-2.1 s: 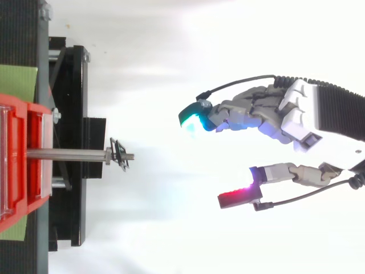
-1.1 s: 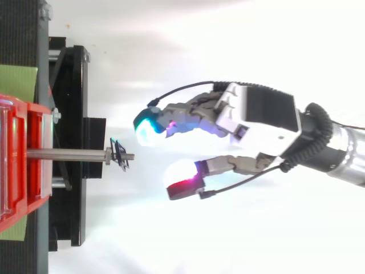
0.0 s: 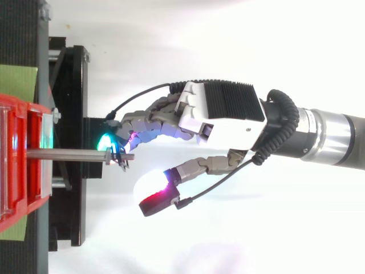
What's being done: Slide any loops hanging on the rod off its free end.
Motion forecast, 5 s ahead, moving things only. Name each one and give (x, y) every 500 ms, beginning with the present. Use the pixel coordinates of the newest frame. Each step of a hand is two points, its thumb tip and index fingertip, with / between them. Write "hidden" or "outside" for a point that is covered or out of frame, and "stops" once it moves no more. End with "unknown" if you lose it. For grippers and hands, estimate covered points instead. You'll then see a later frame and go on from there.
black rectangular loop: (118, 154) (118, 154) (118, 154) (118, 154) (118, 154) (118, 155) (119, 155) (119, 156) (120, 156) (120, 158) (121, 161)
black rectangular loop: (120, 154) (120, 154) (120, 154) (120, 154) (120, 154) (120, 154) (120, 155) (121, 156) (122, 156) (122, 158) (124, 160)
black rectangular loop: (121, 156) (121, 156) (121, 156) (121, 156) (121, 156) (122, 156) (122, 157) (122, 157) (123, 158) (124, 160) (125, 163)
robot hand: (138, 202)/(104, 156) (141, 204)/(104, 158) (141, 194)/(103, 148) (138, 181)/(97, 134) (135, 189)/(94, 140) (132, 203)/(90, 151) (132, 202)/(90, 151) (134, 196)/(95, 149) (134, 193)/(99, 151) (133, 191)/(103, 157) (129, 191)/(109, 168)

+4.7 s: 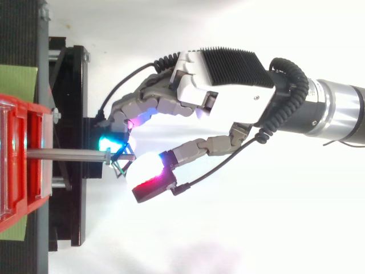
black rectangular loop: (121, 159) (121, 163) (121, 164) (130, 172) (136, 171) (148, 166) (164, 162) (178, 160) (186, 164) (193, 167) (190, 163)
black rectangular loop: (123, 159) (124, 162) (124, 163) (133, 171) (139, 170) (150, 163) (166, 160) (180, 158) (188, 162) (194, 165) (192, 160)
black rectangular loop: (125, 161) (125, 164) (127, 166) (135, 174) (141, 173) (152, 167) (168, 164) (182, 162) (189, 165) (195, 168) (194, 164)
robot hand: (131, 189)/(107, 162) (128, 192)/(110, 172) (131, 194)/(116, 176) (141, 199)/(123, 183) (148, 203)/(128, 182) (159, 196)/(141, 176) (173, 193)/(156, 173) (185, 191)/(168, 171) (189, 193)/(172, 174) (193, 195)/(176, 176) (194, 193)/(180, 177)

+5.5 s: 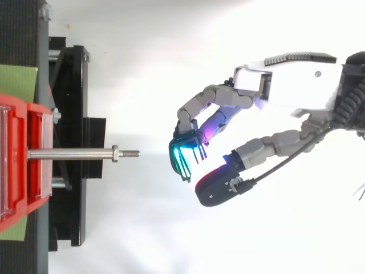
black rectangular loop: (188, 158) (199, 161) (205, 165) (210, 171) (209, 168) (208, 161) (222, 163) (240, 163) (253, 169) (254, 172) (255, 174)
black rectangular loop: (190, 155) (201, 156) (206, 159) (211, 164) (211, 164) (209, 156) (222, 156) (240, 157) (251, 162) (253, 164) (254, 164)
black rectangular loop: (193, 159) (203, 161) (208, 166) (212, 171) (212, 168) (211, 161) (225, 161) (243, 162) (255, 168) (258, 171) (260, 173)
robot hand: (196, 191)/(183, 177) (202, 194)/(188, 178) (205, 196)/(190, 179) (208, 199)/(191, 181) (209, 198)/(192, 181) (209, 195)/(194, 180) (221, 197)/(206, 182) (237, 198)/(221, 182) (245, 201)/(226, 182) (246, 202)/(226, 182) (248, 203)/(228, 183)

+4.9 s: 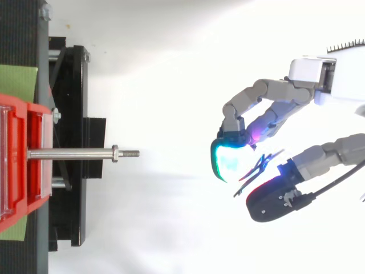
black rectangular loop: (255, 175) (256, 171) (257, 168) (269, 169) (268, 166) (272, 165) (276, 164) (280, 162) (279, 156) (276, 150) (277, 152)
black rectangular loop: (254, 166) (256, 159) (258, 153) (270, 151) (273, 150) (277, 148) (281, 146) (285, 144) (287, 142) stops
black rectangular loop: (259, 173) (260, 171) (261, 169) (272, 171) (275, 170) (279, 169) (283, 167) (288, 166) (289, 163) stops
robot hand: (246, 203)/(226, 183) (252, 203)/(233, 184) (258, 203)/(239, 184) (269, 205)/(248, 183) (273, 207)/(251, 184) (277, 206)/(255, 183) (282, 205)/(258, 182) (287, 204)/(262, 180) (286, 201)/(264, 180) (283, 196)/(265, 180) (286, 202)/(265, 180)

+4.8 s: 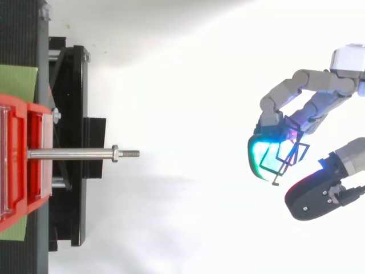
black rectangular loop: (277, 151) (276, 150) (274, 146) (274, 144) (278, 143) (283, 142) (290, 136) (296, 128) (300, 122) (301, 120) (302, 117)
black rectangular loop: (289, 140) (289, 141) (288, 142) (288, 145) (291, 141) (296, 140) (305, 133) (316, 123) (322, 116) (324, 111) (324, 107)
black rectangular loop: (290, 163) (289, 161) (288, 159) (287, 160) (289, 160) (295, 159) (302, 155) (309, 149) (315, 144) (318, 141) (318, 138)
robot hand: (285, 199)/(265, 180) (285, 200)/(264, 180) (283, 197)/(264, 180) (286, 199)/(263, 178) (285, 195)/(266, 178) (291, 195)/(271, 178) (296, 187)/(279, 175) (300, 176)/(287, 171) (307, 173)/(293, 166) (317, 181)/(295, 160) (318, 176)/(295, 156)

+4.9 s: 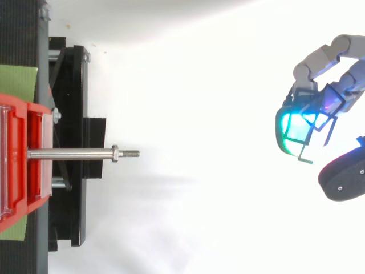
black rectangular loop: (302, 118) (302, 115) (303, 114) (305, 114) (307, 113) (309, 112) (311, 110) (311, 103) (311, 96) (298, 97) (234, 100)
black rectangular loop: (324, 108) (326, 106) (328, 104) (330, 104) (332, 104) (333, 103) (335, 102) (338, 101) (333, 102) (334, 101) (336, 99)
black rectangular loop: (318, 138) (318, 137) (319, 136) (322, 135) (323, 134) (324, 133) (325, 131) (325, 124) (328, 115) stops
robot hand: (319, 179)/(295, 156) (313, 168)/(296, 156) (309, 160)/(297, 156) (312, 166)/(299, 156) (313, 165)/(301, 156) (313, 162)/(302, 156) (313, 160)/(303, 155) (310, 149)/(304, 154) (309, 140)/(308, 155) (313, 148)/(308, 154) (314, 148)/(308, 152)

